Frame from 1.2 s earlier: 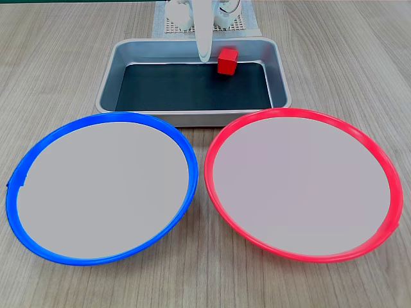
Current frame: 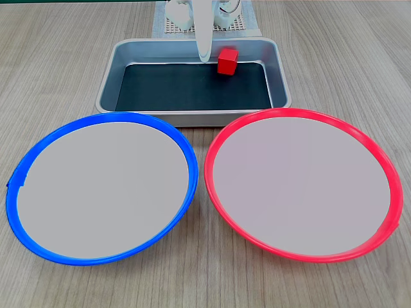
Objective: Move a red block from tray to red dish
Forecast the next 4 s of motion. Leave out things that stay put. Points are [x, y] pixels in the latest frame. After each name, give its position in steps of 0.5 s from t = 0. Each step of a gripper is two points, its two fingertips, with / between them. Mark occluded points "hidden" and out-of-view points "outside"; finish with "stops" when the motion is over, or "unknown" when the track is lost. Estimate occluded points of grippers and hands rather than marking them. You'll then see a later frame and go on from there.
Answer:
red block: [227, 62] [227, 62] [227, 62] [227, 62] [250, 111] [273, 161] [296, 210] [301, 207] [306, 204]
white robot gripper: [204, 61]/[204, 56] [203, 56]/[205, 53] [213, 26]/[243, 31] [215, 52]/[250, 58] [235, 95]/[272, 100] [256, 138]/[294, 142] [277, 181]/[316, 184] [247, 133]/[269, 132] [217, 84]/[223, 80]

